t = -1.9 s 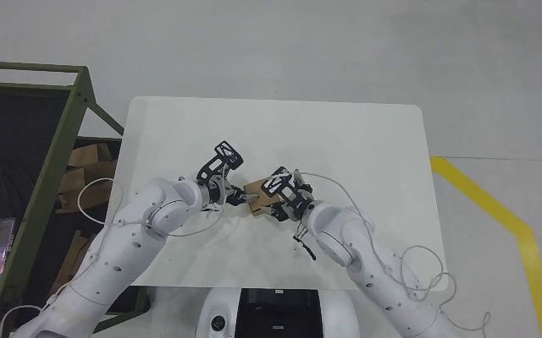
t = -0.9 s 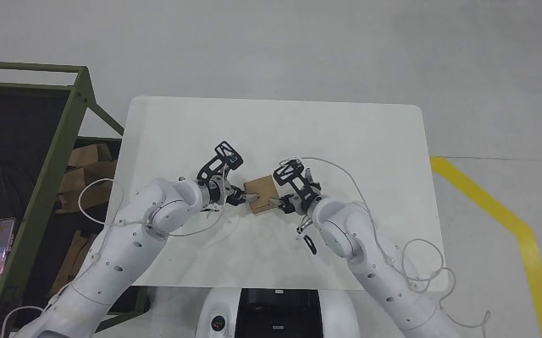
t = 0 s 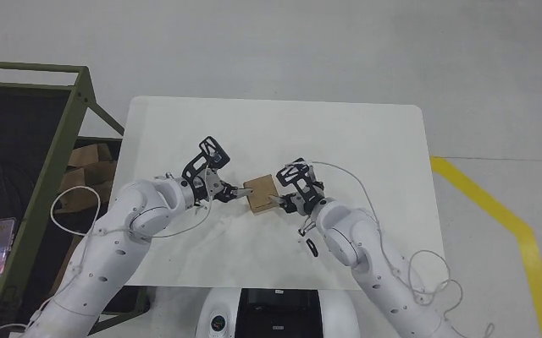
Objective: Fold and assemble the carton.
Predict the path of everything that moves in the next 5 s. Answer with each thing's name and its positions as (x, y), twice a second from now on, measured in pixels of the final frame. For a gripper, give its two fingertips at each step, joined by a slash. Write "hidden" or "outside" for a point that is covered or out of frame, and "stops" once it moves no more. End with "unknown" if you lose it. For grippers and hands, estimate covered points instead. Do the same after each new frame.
left gripper: (252, 190)/(219, 169) (252, 190)/(219, 169) (255, 199)/(225, 172) (257, 207)/(231, 174) (260, 215)/(237, 177) (267, 212)/(246, 174) (271, 207)/(249, 173) (268, 203)/(254, 174) (265, 206)/(248, 173) (254, 203)/(230, 168) (244, 194)/(216, 164)
right gripper: (268, 196)/(311, 166) (271, 198)/(313, 168) (274, 194)/(318, 168) (278, 191)/(322, 168) (281, 188)/(327, 167) (281, 188)/(327, 167) (282, 188)/(328, 167) (281, 188)/(327, 167) (281, 188)/(326, 167) (276, 192)/(320, 166) (268, 198)/(309, 165)

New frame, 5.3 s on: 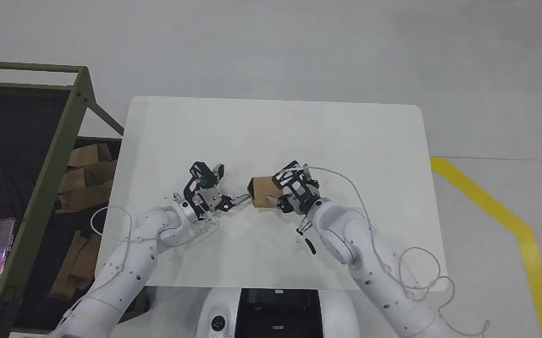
left gripper: (251, 195)/(223, 165) (250, 191)/(221, 163) (249, 188)/(220, 161) (249, 186)/(220, 160) (248, 184)/(222, 159) (248, 183)/(223, 159) (248, 179)/(218, 158) (248, 175)/(213, 157) stops
right gripper: (266, 197)/(306, 165) (279, 191)/(322, 165) (292, 185)/(337, 166) (290, 185)/(335, 165) (285, 186)/(329, 165) (279, 187)/(323, 164) (280, 188)/(324, 167) (281, 190)/(325, 169) (284, 189)/(329, 170) (284, 190)/(329, 170) (280, 189)/(325, 170)

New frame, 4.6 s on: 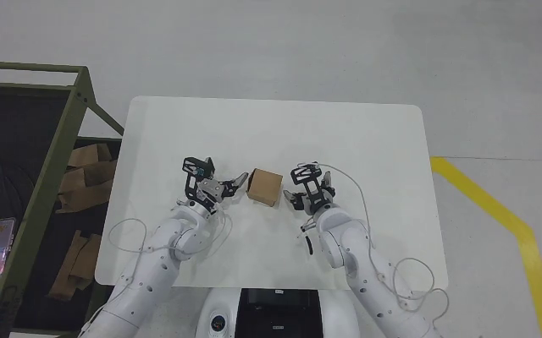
left gripper: (248, 172)/(210, 157) (249, 173)/(213, 159) (248, 170)/(210, 156) (247, 168)/(214, 155) (247, 167)/(229, 159) (247, 166)/(243, 163) (252, 169)/(248, 166) (255, 170)/(250, 167) (253, 172)/(249, 170) stops

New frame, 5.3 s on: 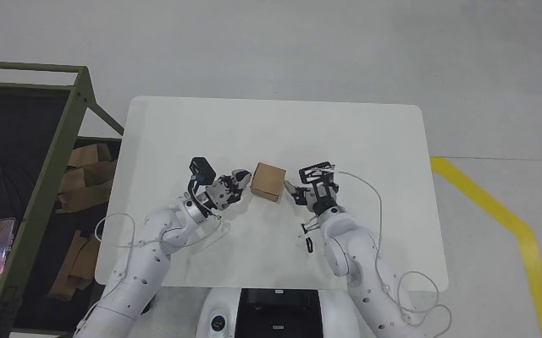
left gripper: (252, 174)/(247, 171) (248, 174)/(244, 171) (247, 176)/(242, 171) (246, 177)/(240, 171) (244, 179)/(223, 161) (244, 179)/(213, 155) (246, 176)/(213, 155) (249, 175)/(214, 155) (253, 174)/(218, 155) (253, 171)/(218, 154) (257, 168)/(222, 152)
right gripper: (284, 180)/(331, 166) (269, 189)/(313, 165) (268, 190)/(312, 161) (268, 191)/(311, 156) (273, 199)/(304, 158) (275, 204)/(298, 159) (272, 206)/(293, 161) (270, 210)/(288, 163) (267, 207)/(285, 161) (269, 201)/(289, 156) (271, 203)/(288, 158)

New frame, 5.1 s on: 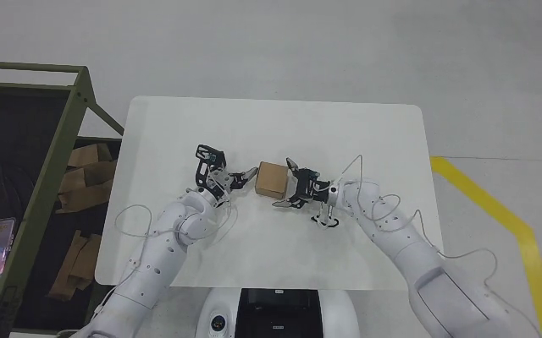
brown cardboard carton: (272, 180) (273, 180) (275, 180) (275, 178) (275, 177) (276, 174) (277, 160) (282, 150) (289, 148) (296, 145) (318, 123)
left gripper: (257, 167)/(223, 151) (260, 167)/(225, 151) (262, 167)/(228, 151) (263, 166)/(229, 150) (261, 165)/(227, 149) (252, 161)/(216, 146) (237, 159)/(198, 143) (226, 161)/(187, 145) (220, 164)/(180, 148) (213, 168)/(174, 151) (205, 175)/(167, 157)
right gripper: (272, 204)/(287, 158) (272, 202)/(287, 157) (271, 200)/(286, 157) (271, 198)/(284, 157) (272, 196)/(281, 159) (273, 193)/(282, 157) (275, 182)/(285, 140) (279, 176)/(290, 128) (285, 176)/(296, 123) (291, 176)/(302, 118) (308, 159)/(327, 92)

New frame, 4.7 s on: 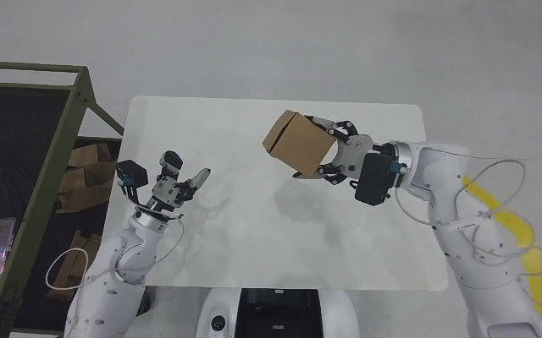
brown cardboard carton: (299, 144) (330, 111) (359, 83) (377, 76) (369, 87) (362, 91) (361, 90) (347, 104) (319, 142) (291, 179) (286, 194)
right gripper: (293, 176)/(305, 116) (317, 149)/(341, 78) (338, 127)/(377, 48) (351, 124)/(413, 38) (349, 134)/(407, 50) (349, 136)/(399, 56) (361, 135)/(401, 54) (355, 146)/(380, 69) (323, 179)/(340, 110) (291, 211)/(299, 150) (288, 224)/(291, 166)

